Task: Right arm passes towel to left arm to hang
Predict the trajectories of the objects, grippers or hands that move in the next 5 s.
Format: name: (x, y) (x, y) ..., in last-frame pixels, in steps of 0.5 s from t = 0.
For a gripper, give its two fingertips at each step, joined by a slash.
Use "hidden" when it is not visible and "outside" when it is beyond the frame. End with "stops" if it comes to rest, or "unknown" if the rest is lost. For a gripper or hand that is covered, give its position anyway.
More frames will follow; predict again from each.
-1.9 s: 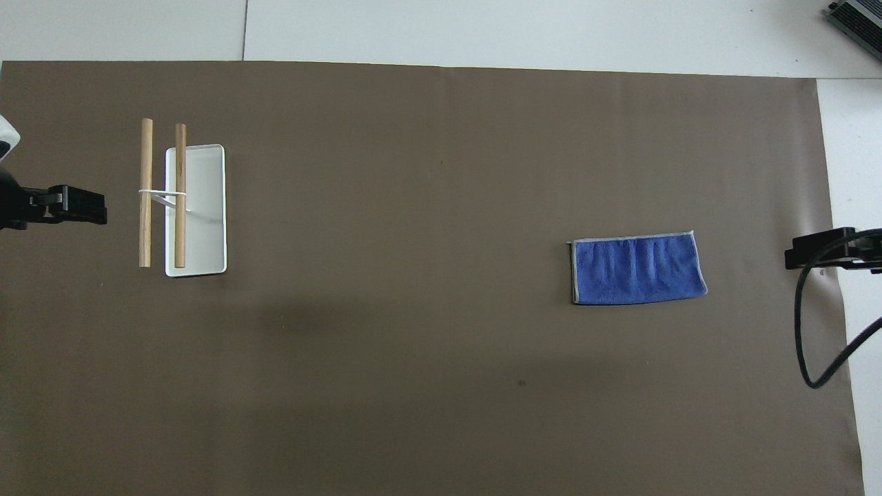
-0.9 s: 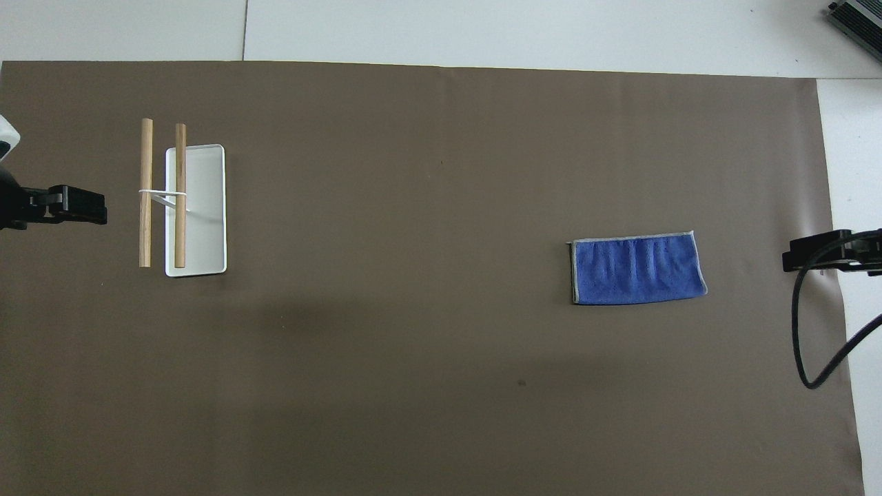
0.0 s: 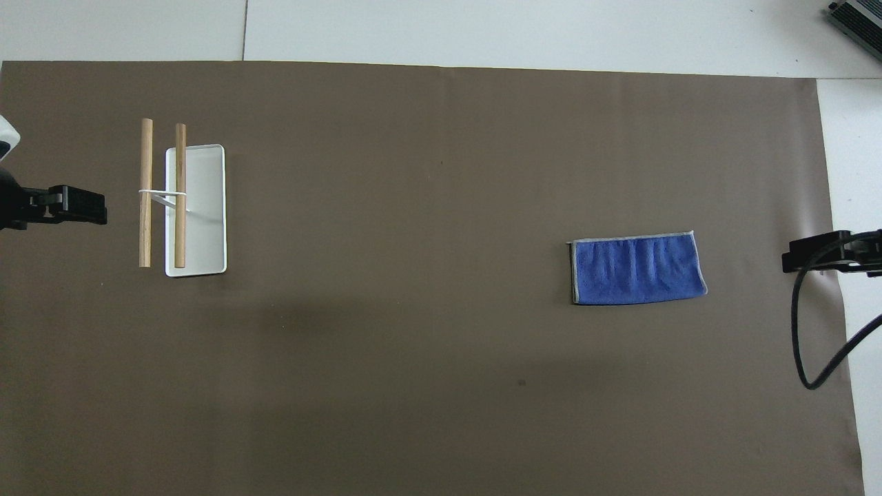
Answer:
blue towel: (638, 269) (638, 269) (638, 269) (638, 269) (638, 269) (638, 269) (638, 269) (638, 269) (637, 267) (632, 254) (615, 220)
robot's left gripper: (98, 215)/(22, 220) (98, 215)/(22, 220) (98, 215)/(22, 220) (98, 215)/(22, 220) (98, 215)/(22, 220) (98, 215)/(22, 220) (98, 215)/(22, 220) (98, 215)/(22, 220) (98, 215)/(22, 220) (98, 215)/(22, 220) (116, 226)/(41, 229)
robot's right gripper: (868, 268)/(789, 263) (862, 274)/(784, 269) (820, 252)/(749, 251) (728, 248)/(671, 254) (689, 256)/(640, 266) (688, 260)/(640, 267) (675, 259)/(631, 266) (673, 264)/(629, 272) (658, 265)/(641, 268) (652, 250)/(650, 251) (640, 210)/(638, 210)

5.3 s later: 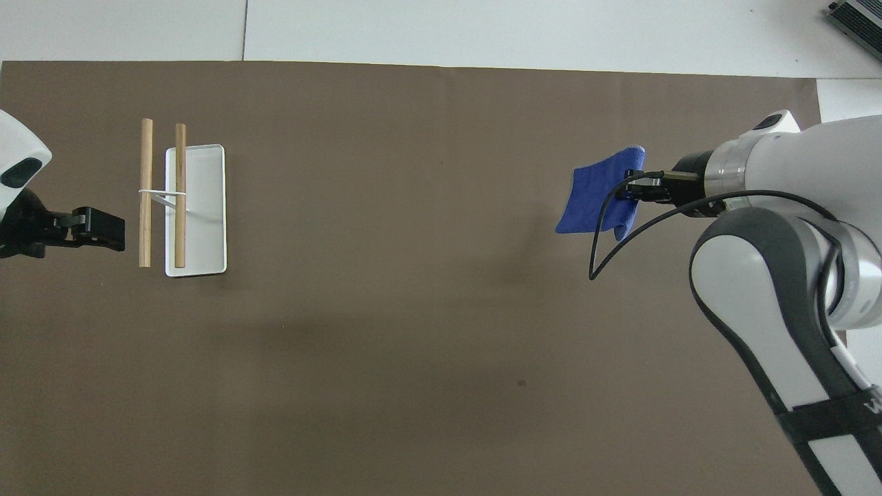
blue towel: (604, 196) (564, 186) (419, 185) (385, 194) (369, 203) (372, 202) (370, 201) (325, 198) (230, 191) (167, 185) (131, 205)
robot's left gripper: (115, 241)/(40, 252) (152, 191)/(102, 235) (226, 161)/(208, 221) (308, 149)/(309, 215) (334, 165)/(334, 229) (338, 178)/(335, 208) (327, 186)/(327, 187) (263, 162)/(263, 164) (168, 152)/(168, 153) (96, 151)/(96, 152) (49, 160)/(49, 161)
robot's right gripper: (614, 187)/(612, 186) (547, 169)/(546, 167) (443, 168)/(443, 165) (412, 179)/(412, 176) (398, 188)/(398, 185) (399, 191)/(399, 188) (399, 191)/(399, 188) (441, 207)/(426, 167) (554, 197)/(504, 176) (648, 204)/(588, 190) (727, 215)/(658, 200)

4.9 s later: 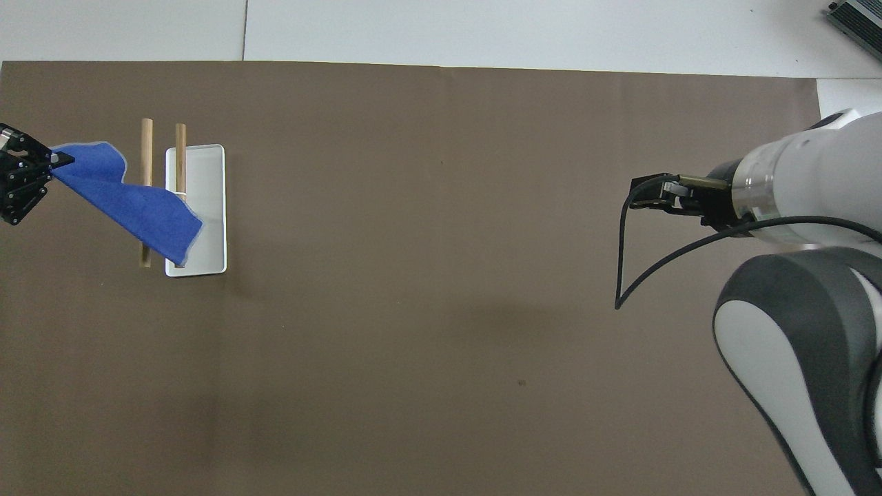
blue towel: (135, 201) (133, 205) (148, 189) (166, 170) (179, 163) (179, 164) (174, 163) (161, 163) (155, 179) (167, 177) (168, 176)
robot's left gripper: (59, 157)/(58, 158) (53, 169)/(53, 170) (96, 144)/(96, 145) (115, 120)/(115, 121) (133, 111)/(133, 112) (136, 114)/(136, 116) (98, 124)/(97, 125) (67, 142)/(67, 144) (70, 167)/(66, 176) (77, 148)/(55, 195) (103, 143)/(76, 188)
robot's right gripper: (705, 215)/(639, 200) (795, 213)/(721, 202) (880, 234)/(800, 220) (871, 246)/(794, 231) (865, 249)/(789, 236) (862, 249)/(786, 237) (861, 250)/(784, 238) (865, 252)/(788, 242) stops

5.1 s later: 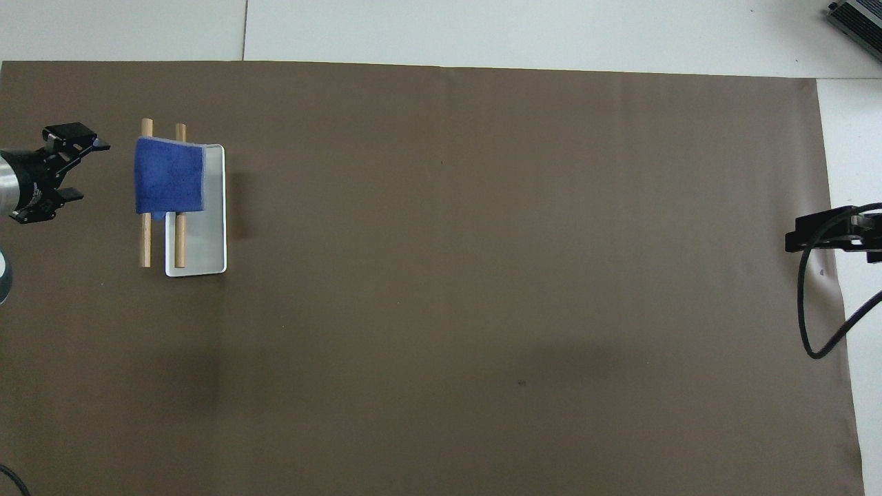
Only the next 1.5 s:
robot's left gripper: (106, 145)/(74, 188) (108, 150)/(54, 187) (129, 203)/(55, 222) (78, 227)/outside

